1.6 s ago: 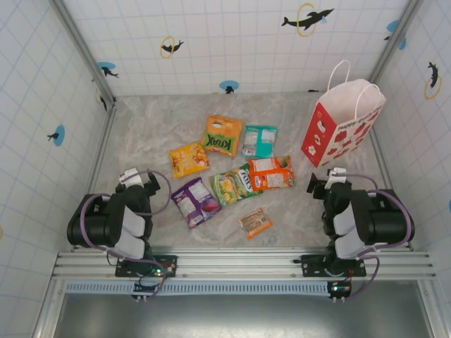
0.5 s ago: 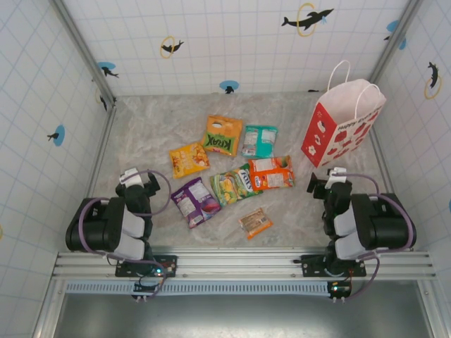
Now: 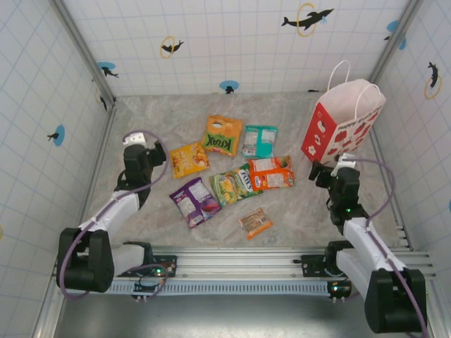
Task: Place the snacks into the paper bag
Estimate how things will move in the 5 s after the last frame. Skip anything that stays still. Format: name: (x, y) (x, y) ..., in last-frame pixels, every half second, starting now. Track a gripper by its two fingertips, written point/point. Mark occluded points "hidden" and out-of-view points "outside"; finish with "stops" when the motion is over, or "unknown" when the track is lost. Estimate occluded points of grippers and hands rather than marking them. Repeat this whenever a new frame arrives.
red and white paper bag: (342, 123) (342, 123) (342, 123) (342, 124) (340, 125) (338, 126) (334, 131) (329, 139) (326, 139) stops
robot's left gripper: (138, 147)/(159, 142) (170, 135)/(190, 135) (177, 141)/(196, 142) (179, 139)/(198, 142) (179, 138)/(199, 140) (177, 137)/(196, 138) (177, 139)/(196, 140) (177, 142)/(196, 143) stops
robot's right gripper: (314, 161)/(339, 166) (319, 130)/(347, 137) (312, 100)/(341, 109) (310, 87)/(333, 97) (317, 90)/(334, 98) (322, 97)/(322, 97) (323, 109)/(323, 109) (318, 132)/(318, 132) (312, 134)/(312, 134) (312, 132)/(312, 132) (305, 136)/(316, 131)

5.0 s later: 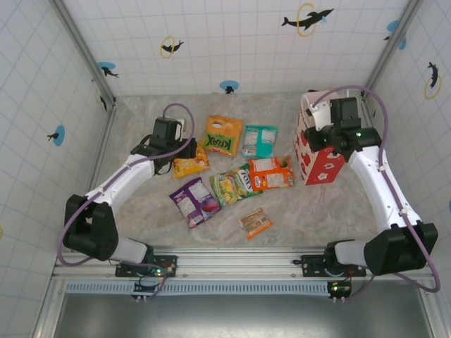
robot's left gripper: (177, 144)/(196, 145) (178, 145)/(197, 145) (185, 149)/(201, 149) (191, 177)/(204, 175) (202, 171)/(213, 171) (212, 177)/(222, 181) (222, 175)/(230, 181) (220, 176)/(228, 182) (222, 171)/(231, 177) (218, 188)/(226, 194) (219, 182)/(228, 187)
robot's right gripper: (305, 136)/(316, 131) (307, 134)/(324, 128) (311, 127)/(330, 122) (288, 135)/(303, 132) (251, 183)/(263, 177) (248, 198)/(260, 192) stops

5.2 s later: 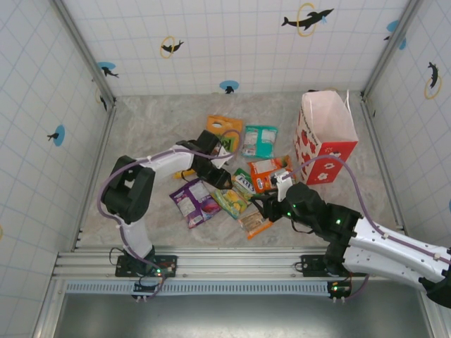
green Fox's candy packet: (237, 193) (236, 193) (236, 193) (240, 180) (246, 166) (253, 164) (258, 157) (283, 115) (336, 60) (335, 89) (329, 105)
robot's left gripper: (221, 183)/(231, 188) (227, 190)/(234, 194) (229, 190)/(231, 191) (222, 176)/(223, 177) (234, 165)/(235, 166) (239, 166)/(239, 167) (237, 162)/(240, 166) (223, 148)/(237, 153) (221, 145)/(236, 149) (222, 149)/(237, 152) (224, 150)/(238, 153)
robot's right gripper: (252, 199)/(264, 193) (253, 199)/(265, 193) (256, 199)/(268, 193) (256, 195)/(268, 189) (255, 188)/(266, 182) (254, 177)/(263, 173) (257, 174)/(259, 174) (283, 129)/(286, 128) (334, 73)/(338, 72) (337, 94)/(341, 94) (326, 123)/(330, 123)

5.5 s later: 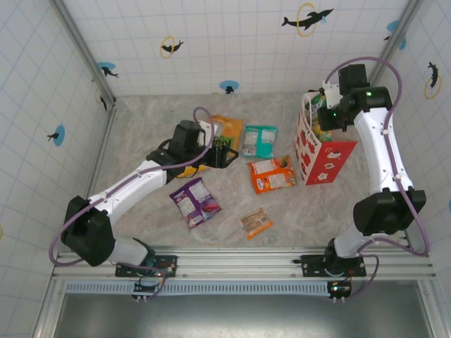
purple snack packet: (195, 202) (195, 202) (195, 202) (195, 202) (195, 202) (197, 201) (200, 197) (207, 184) (218, 166) (229, 161) (241, 167)
robot's left gripper: (223, 152)/(237, 155) (222, 150)/(236, 153) (197, 164)/(211, 159) (174, 203)/(186, 192) (177, 209)/(187, 200) (182, 208)/(187, 204) (187, 202)/(187, 202) (194, 180)/(194, 180) (206, 159)/(206, 159) (225, 162)/(225, 162) (234, 168)/(234, 168)
robot's right gripper: (322, 123)/(325, 123) (319, 118)/(330, 116) (289, 129)/(299, 125) (258, 151)/(268, 145) (249, 155)/(260, 150) (249, 157)/(259, 152) (248, 158)/(258, 153) (252, 162)/(262, 156) (253, 166)/(264, 160) (256, 175)/(269, 168) (256, 179)/(270, 168)

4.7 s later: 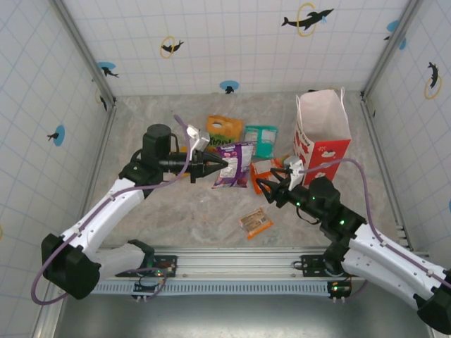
purple snack packet: (234, 165) (247, 169) (247, 165) (245, 168) (242, 171) (246, 173) (249, 174) (256, 167) (279, 123) (310, 86) (340, 82)
robot's left gripper: (227, 165)/(227, 165) (238, 170)/(238, 170) (240, 167)/(240, 167) (238, 168)/(238, 168) (231, 177)/(231, 177) (231, 185)/(231, 185) (231, 177)/(231, 177) (222, 150)/(231, 169) (200, 143)/(223, 153) stops
robot's right gripper: (257, 179)/(270, 170) (256, 181)/(269, 168) (260, 178)/(266, 168) (256, 175)/(273, 159) (252, 173)/(265, 148) (245, 188)/(250, 164) (245, 184)/(246, 179) (259, 167)/(259, 167) (280, 126)/(280, 126) (312, 92)/(312, 92) (340, 90)/(340, 90)

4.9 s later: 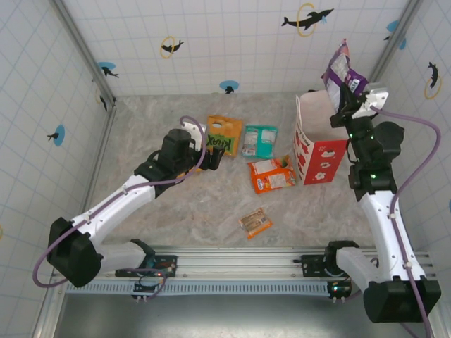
purple snack packet: (343, 77) (326, 99) (325, 108) hidden hidden hidden hidden hidden hidden hidden hidden
robot's left gripper: (200, 143)/(223, 150) (202, 143)/(225, 151) (202, 144)/(225, 151) (202, 144)/(225, 151) (187, 148)/(209, 148) (161, 157)/(181, 149) (154, 170)/(171, 159) (163, 174)/(175, 166) (170, 171)/(178, 165) (176, 168)/(177, 166) (175, 163)/(175, 163)
robot's right gripper: (343, 85)/(343, 85) (328, 103)/(328, 103) (324, 111)/(325, 110) (322, 109)/(335, 108) (285, 125)/(299, 121) (247, 154)/(261, 146) (231, 167)/(244, 159) (227, 168)/(240, 159) (228, 169)/(241, 160) (230, 168)/(244, 160) (233, 170)/(246, 162)

